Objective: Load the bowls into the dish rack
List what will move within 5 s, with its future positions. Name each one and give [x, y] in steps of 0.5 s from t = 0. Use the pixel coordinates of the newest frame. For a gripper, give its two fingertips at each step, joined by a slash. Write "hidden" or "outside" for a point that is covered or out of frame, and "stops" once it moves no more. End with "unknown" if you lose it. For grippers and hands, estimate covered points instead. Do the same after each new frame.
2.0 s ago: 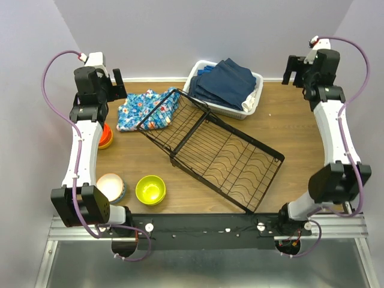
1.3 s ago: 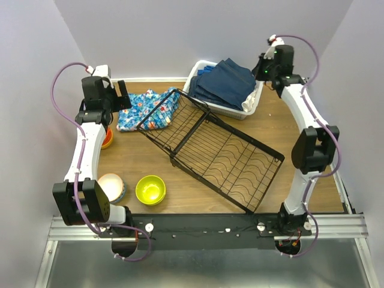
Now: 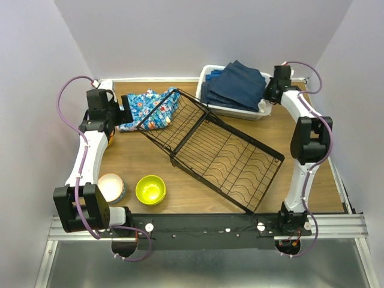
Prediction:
white laundry basket with clothes: [235, 92] [266, 96] [281, 97] [284, 97] stops
black wire dish rack: [211, 151] [211, 151] [211, 151] [211, 151] [211, 151] [211, 151] [211, 150] [210, 147] [210, 140] [210, 132] [213, 127]
robot's right gripper: [267, 98]/[267, 98] [300, 100]/[300, 100] [314, 100]/[314, 100] [315, 98]/[315, 98] [246, 108]/[253, 100] [237, 132]/[241, 123] [231, 130]/[234, 126] [231, 124]/[231, 124] [231, 123]/[231, 123] [237, 128]/[237, 128] [240, 119]/[240, 119]

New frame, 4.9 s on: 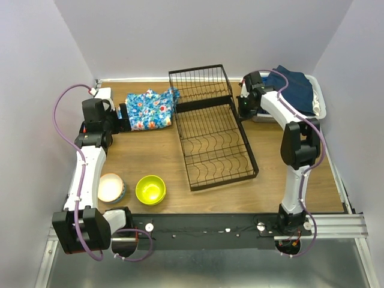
black wire dish rack: [212, 128] [215, 122] [215, 116] stops
robot's left gripper: [108, 123]/[128, 121] [105, 125]/[125, 121] [104, 126]/[123, 122] [104, 128]/[123, 124] [106, 130]/[125, 126] [97, 109]/[116, 112] [106, 127]/[114, 133] [109, 139]/[116, 147] [98, 133]/[106, 141] [97, 129]/[105, 137] [98, 130]/[105, 138]
robot's right gripper: [239, 120]/[239, 120] [241, 119]/[241, 119] [241, 113]/[241, 113] [243, 114]/[243, 114] [242, 115]/[244, 115] [242, 99]/[253, 100] [234, 115]/[244, 114] [232, 117]/[242, 114] stops

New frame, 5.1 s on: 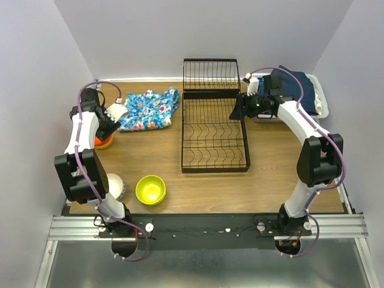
orange bowl: [99, 133] [99, 133] [100, 131] hidden [211, 109] [225, 112] [237, 115] [238, 117] [239, 119] [239, 123] [240, 123]
robot's left gripper: [98, 131]/[106, 138] [102, 136]/[105, 138] [107, 137]/[107, 137] [143, 115]/[143, 115] [209, 116]/[209, 116] [232, 112]/[232, 112] [235, 117]/[235, 117] [237, 118]/[237, 118] [237, 121]/[237, 121] [236, 124]/[236, 124] [235, 127]/[235, 127]
robot's right gripper: [230, 118]/[239, 115] [229, 117]/[238, 115] [229, 116]/[238, 114] [231, 113]/[241, 112] [274, 108]/[285, 114] [275, 116]/[287, 121] [277, 119]/[290, 123] [276, 121]/[289, 125] [272, 121]/[285, 125] [269, 121]/[282, 124] [260, 120]/[274, 122]

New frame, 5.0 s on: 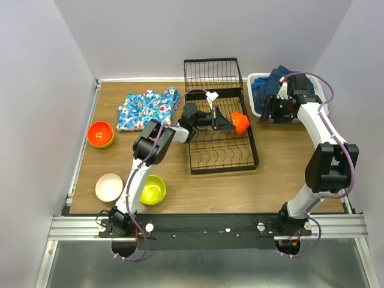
orange bowl: [100, 133] [100, 133] [100, 133] [100, 133] [100, 133] [100, 133] [99, 130] [100, 127] [121, 118] [173, 106] [221, 109]
robot's left gripper: [235, 127]/[235, 127] [234, 130]/[235, 130] [233, 122]/[234, 123] [173, 104]/[177, 106] [110, 116]/[115, 118] [107, 126]/[112, 127] [109, 128]/[111, 129] [111, 129]/[111, 129] [126, 118]/[126, 118] [182, 107]/[182, 107] [217, 106]/[217, 106]
robot's right gripper: [260, 120]/[274, 122] [260, 119]/[273, 121] [260, 118]/[273, 120] [257, 115]/[270, 118] [250, 109]/[262, 112] [249, 107]/[260, 111] [247, 108]/[259, 112] [247, 106]/[259, 110] [248, 105]/[259, 109] [255, 106]/[268, 109] [262, 111]/[277, 112]

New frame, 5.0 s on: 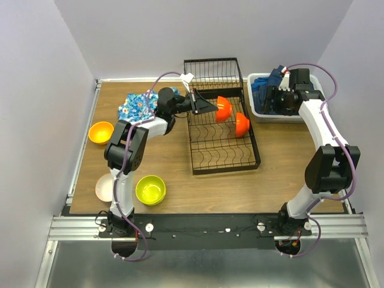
orange bowl: [223, 109] [232, 115] [233, 119] [236, 125] [234, 125] [229, 125] [225, 125] stops
robot's left gripper: [217, 107]/[217, 107] [227, 113]/[227, 113] [228, 115]/[228, 115] [231, 120]/[231, 120] [228, 119]/[228, 119] [226, 120]/[226, 120] [219, 122]/[221, 121] [194, 114]/[199, 116] [121, 121]/[126, 125] [109, 129]/[114, 132] [109, 134]/[111, 136]
robot's right gripper: [262, 111]/[277, 112] [264, 112]/[279, 113] [264, 113]/[279, 114] [263, 117]/[278, 118] [255, 120]/[270, 120] [254, 120]/[269, 120] [255, 117]/[269, 118] [253, 116]/[268, 117] [247, 108]/[260, 109] stops

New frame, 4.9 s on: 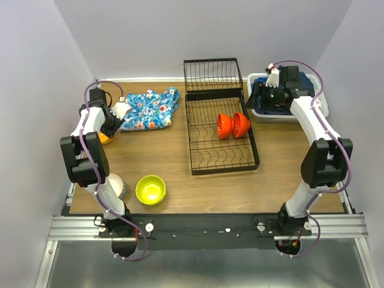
yellow bowl: [101, 133] [101, 132] [141, 103] [190, 104] [206, 114] [213, 121] [215, 124] [213, 126] [210, 127] [209, 127] [207, 127]
robot's left gripper: [108, 133]/[112, 136] [110, 137]/[110, 137] [138, 105]/[138, 105] [192, 108]/[192, 108] [203, 113]/[203, 113] [209, 120]/[209, 120] [212, 122]/[212, 122] [212, 123]/[212, 123] [210, 126]/[212, 126] [206, 131]/[210, 131] [199, 131]/[204, 132]
robot's right gripper: [245, 107]/[258, 108] [245, 107]/[257, 109] [245, 107]/[258, 109] [248, 111]/[262, 113] [251, 114]/[266, 115] [254, 116]/[269, 116] [254, 115]/[268, 115] [253, 115]/[268, 115] stops

